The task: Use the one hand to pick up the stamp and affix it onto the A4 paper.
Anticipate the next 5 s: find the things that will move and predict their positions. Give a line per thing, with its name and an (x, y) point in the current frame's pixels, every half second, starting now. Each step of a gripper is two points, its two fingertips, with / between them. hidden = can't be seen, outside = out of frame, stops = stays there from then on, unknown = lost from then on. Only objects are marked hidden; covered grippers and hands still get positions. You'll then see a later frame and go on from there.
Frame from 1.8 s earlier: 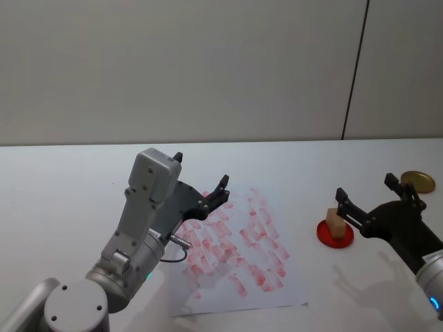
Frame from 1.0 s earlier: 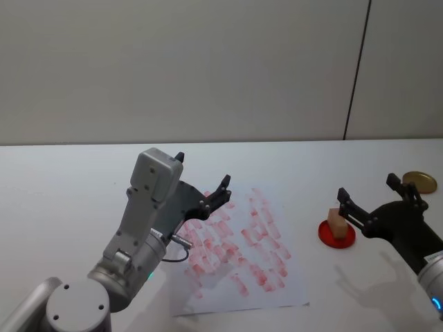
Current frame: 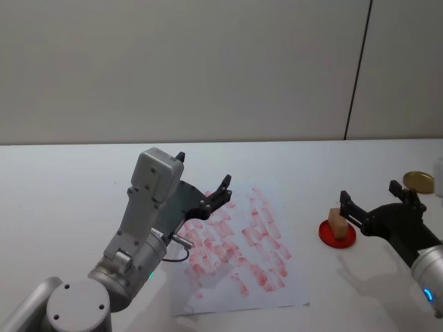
wooden stamp: (336, 223) (336, 223) (336, 223) (336, 224) (336, 224) (334, 205) (326, 185) (305, 174) (285, 180) (276, 186) (268, 192)
robot's right gripper: (341, 197)/(387, 186) (330, 208)/(373, 201) (320, 216)/(352, 211) (328, 220)/(342, 218) (330, 224)/(339, 222) (331, 215)/(340, 214) (320, 175)/(330, 173) (298, 173)/(307, 170) (273, 176)/(282, 174) (263, 184)/(272, 182) (262, 192)/(270, 189)

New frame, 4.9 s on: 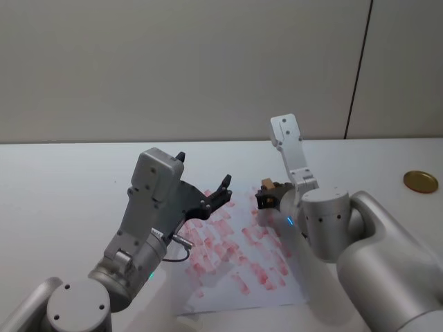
wooden stamp: (268, 192) (268, 194) (267, 196) (268, 198) (273, 190) (290, 157) (315, 150) (342, 169) (347, 199) (342, 216) (340, 221)
robot's right gripper: (262, 191)/(270, 188) (261, 196)/(270, 193) (263, 201)/(271, 199) (265, 207)/(273, 204) (266, 199)/(275, 197) (276, 157)/(285, 155) (318, 138)/(329, 137) (338, 169)/(349, 168) (340, 205)/(350, 204) (333, 223)/(347, 221) (321, 218)/(354, 215)

